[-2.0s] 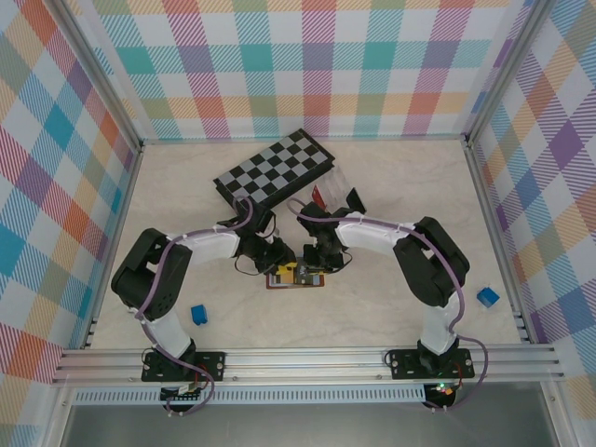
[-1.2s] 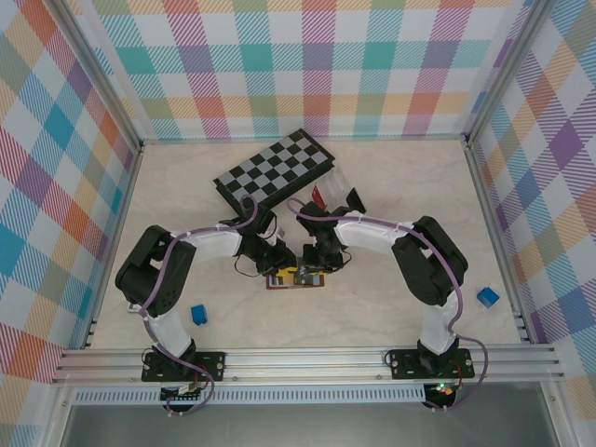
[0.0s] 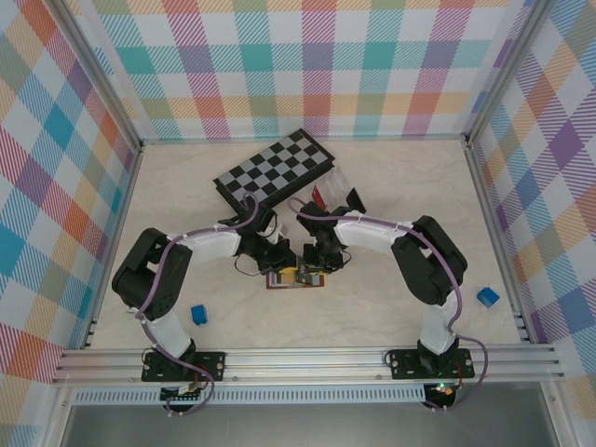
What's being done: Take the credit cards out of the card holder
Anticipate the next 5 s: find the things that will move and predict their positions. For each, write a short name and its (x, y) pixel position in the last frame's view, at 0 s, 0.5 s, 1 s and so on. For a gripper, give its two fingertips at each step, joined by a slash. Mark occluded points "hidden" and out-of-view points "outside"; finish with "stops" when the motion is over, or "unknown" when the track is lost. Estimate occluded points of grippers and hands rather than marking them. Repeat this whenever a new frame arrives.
black card with lettering: (303, 273) (289, 266) (283, 245) (290, 221) (296, 213) (321, 208) (346, 204) (354, 205) stops
robot's left gripper: (296, 268)/(296, 268) (285, 267)/(285, 267) (274, 238)/(274, 238) (283, 217)/(283, 217) (287, 213)/(287, 213) (265, 229)/(278, 218) (227, 246)/(257, 231) (226, 248)/(256, 233) (229, 249)/(259, 234) stops
robot's right gripper: (313, 273)/(316, 273) (312, 273)/(316, 273) (297, 249)/(309, 250) (299, 223)/(314, 233) (297, 212)/(302, 219) (310, 212)/(310, 212) (355, 200)/(355, 200) (356, 195)/(356, 195) (359, 195)/(359, 195) (360, 200)/(360, 200) (357, 203)/(364, 200)

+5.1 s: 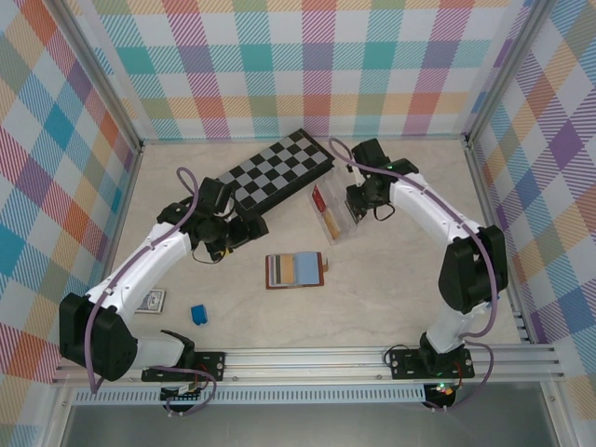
robot's left gripper: (232, 249)/(262, 234) (246, 260)/(271, 247) (257, 276)/(274, 267) (271, 271)/(276, 268) (274, 268)/(275, 268) (274, 269)/(275, 269) (274, 269)/(274, 269) (274, 269)/(274, 269) (271, 271)/(273, 270) (271, 270)/(273, 269) (280, 266)/(280, 266)
robot's right gripper: (356, 202)/(366, 199) (335, 229)/(350, 229) (303, 262)/(315, 266) (291, 262)/(298, 264) (293, 267)/(296, 268) (293, 271)/(296, 272) (291, 271)/(294, 272) (292, 272)/(293, 272) (294, 270)/(294, 270) (300, 273)/(300, 273) (299, 273)/(302, 274)

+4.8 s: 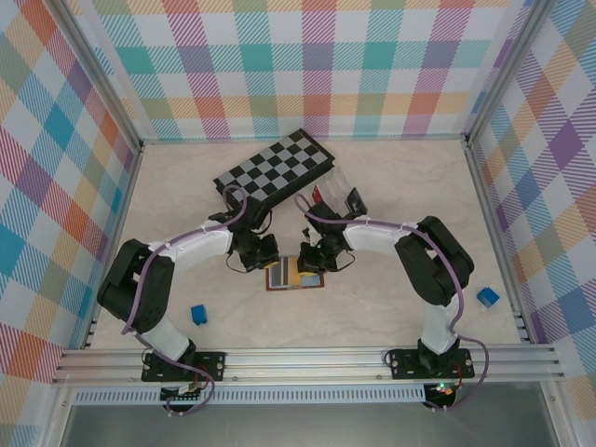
gold card with black stripe: (292, 270) (292, 271) (292, 271) (291, 271) (294, 269) (308, 255) (332, 208) (326, 211) (329, 220) (331, 223) hidden
robot's left gripper: (275, 263)/(275, 263) (279, 270)/(279, 270) (279, 270)/(279, 270) (279, 270)/(279, 270) (278, 270)/(280, 269) (265, 259)/(282, 251) (240, 260)/(270, 245) (241, 266)/(269, 249) (243, 268)/(270, 251) stops
robot's right gripper: (300, 273)/(301, 273) (296, 272)/(302, 273) (294, 272)/(301, 274) (292, 271)/(297, 273) (297, 270)/(297, 270) (310, 257)/(310, 257) (334, 210)/(334, 210) (329, 213)/(329, 213) (334, 219)/(334, 219) (336, 220)/(339, 219) (332, 214)/(342, 211)

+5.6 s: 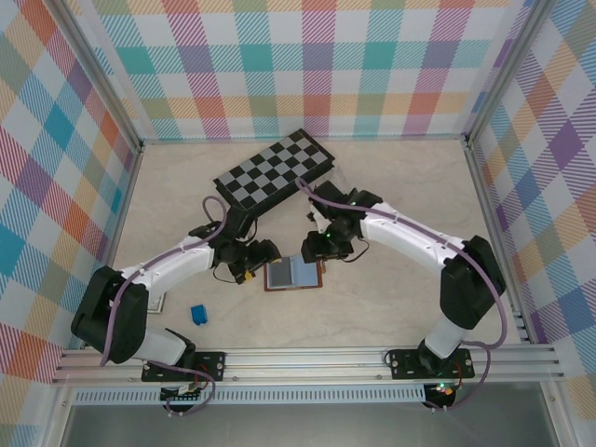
plain black card: (279, 272) (280, 272) (281, 272) (281, 272) (283, 272) (283, 272) (283, 272) (289, 270) (294, 269) (308, 267) (311, 266)
robot's left gripper: (255, 274)/(276, 260) (246, 270)/(267, 256) (244, 275)/(261, 264) (250, 276)/(260, 270) (266, 272)/(269, 270) (270, 275)/(273, 273) (273, 278)/(277, 276) (278, 277)/(281, 275) (291, 272)/(296, 267) (307, 264)/(315, 257) (290, 261)/(296, 257)
robot's right gripper: (308, 261)/(323, 259) (287, 268)/(306, 263) (287, 271)/(309, 265) (290, 272)/(310, 266) (292, 272)/(309, 267) (293, 272)/(309, 267) (293, 272)/(308, 268) (293, 271)/(309, 267) (297, 240)/(318, 240) (312, 239)/(333, 242) (311, 250)/(320, 251)

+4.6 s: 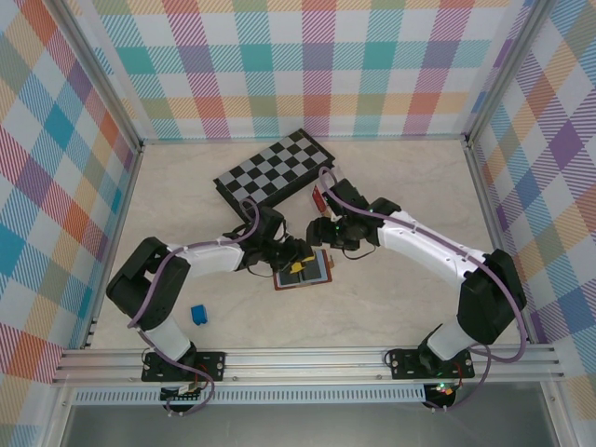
plain black card: (311, 266) (311, 266) (311, 266) (311, 266) (311, 266) (310, 266) (302, 262) (289, 256) (288, 242) (295, 221) (302, 203)
robot's left gripper: (306, 264)/(314, 258) (289, 263)/(295, 258) (295, 263)/(301, 257) (297, 267)/(302, 262) (299, 267)/(304, 263) (300, 266)/(303, 264) (301, 264)/(302, 264) (291, 258)/(291, 258) (272, 245)/(272, 245) (287, 222)/(287, 222) (292, 204)/(292, 204)
robot's right gripper: (312, 239)/(333, 241) (309, 253)/(318, 253) (315, 263)/(319, 263) (318, 266)/(323, 266) (318, 267)/(322, 267) (317, 267)/(322, 267) (317, 267)/(322, 267) (317, 267)/(322, 267) (304, 249)/(317, 250) (312, 216)/(325, 225) (314, 203)/(321, 214)

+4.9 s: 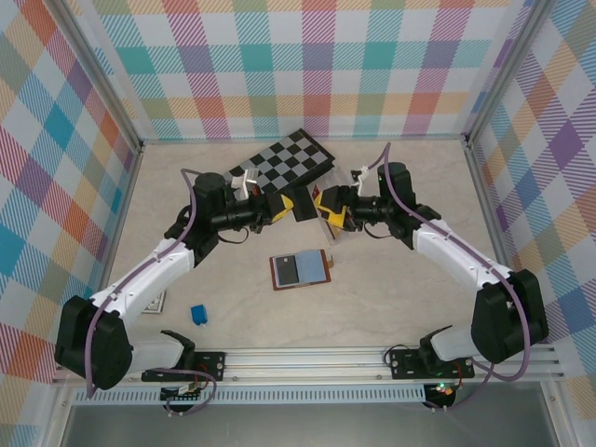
plain black card: (302, 203) (301, 204) (302, 204) (316, 203) (336, 202) (352, 202) stops
robot's left gripper: (291, 204)/(291, 204) (291, 204)/(291, 204) (291, 205)/(291, 205) (292, 202)/(292, 202) (264, 232)/(281, 215) (233, 251)/(261, 234) (235, 256)/(263, 238) (237, 258)/(265, 240) (239, 258)/(266, 241) (244, 257)/(271, 239) (240, 265)/(266, 247)
robot's right gripper: (314, 204)/(321, 215) (316, 204)/(322, 214) (314, 204)/(320, 214) (312, 208)/(314, 212) (327, 207)/(327, 207) (359, 208)/(359, 208) (364, 203)/(364, 203) (363, 205)/(363, 204) (359, 206)/(368, 203) (336, 213)/(354, 211) (297, 260)/(311, 258)

